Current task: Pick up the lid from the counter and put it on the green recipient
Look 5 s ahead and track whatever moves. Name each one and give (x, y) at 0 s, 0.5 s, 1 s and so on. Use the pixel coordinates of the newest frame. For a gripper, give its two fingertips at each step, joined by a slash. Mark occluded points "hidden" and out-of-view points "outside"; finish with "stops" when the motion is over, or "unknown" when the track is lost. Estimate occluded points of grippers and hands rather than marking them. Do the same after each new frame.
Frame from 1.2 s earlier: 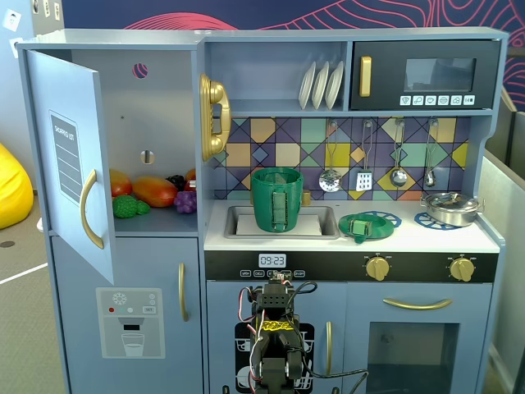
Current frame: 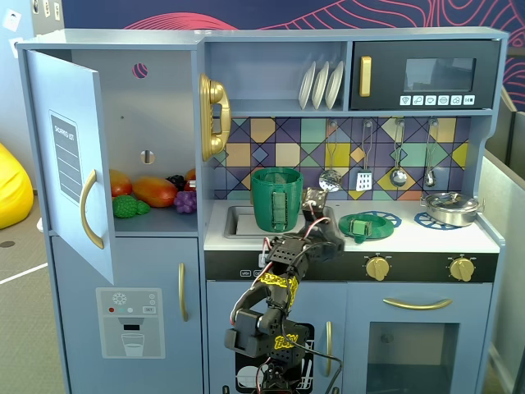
green round lid: (366, 227) (366, 227) (366, 227) (366, 227) (366, 222) (357, 197) (330, 170) (297, 166) (283, 168) (278, 173) (277, 174)
black robot gripper: (326, 231)/(331, 231) (348, 234)/(370, 233) (354, 233)/(378, 232) (356, 228)/(373, 228) (355, 222)/(366, 222) (346, 197)/(357, 198) (322, 171)/(332, 172) (290, 165)/(301, 166) (278, 167)/(290, 168) (275, 172)/(287, 173) (273, 172)/(289, 173)

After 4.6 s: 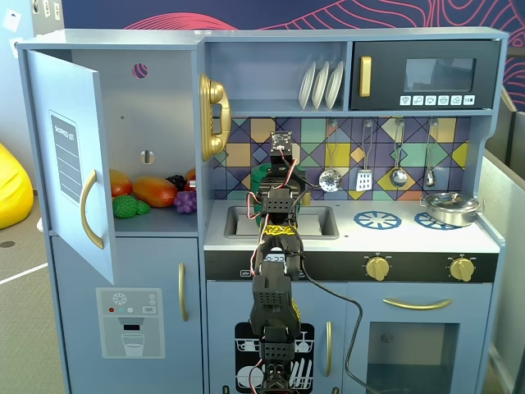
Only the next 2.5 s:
black robot gripper: (275, 173)/(287, 174) (272, 172)/(289, 172) (269, 170)/(291, 171) (269, 195)/(289, 195) (272, 237)/(285, 237) (274, 279)/(280, 279)

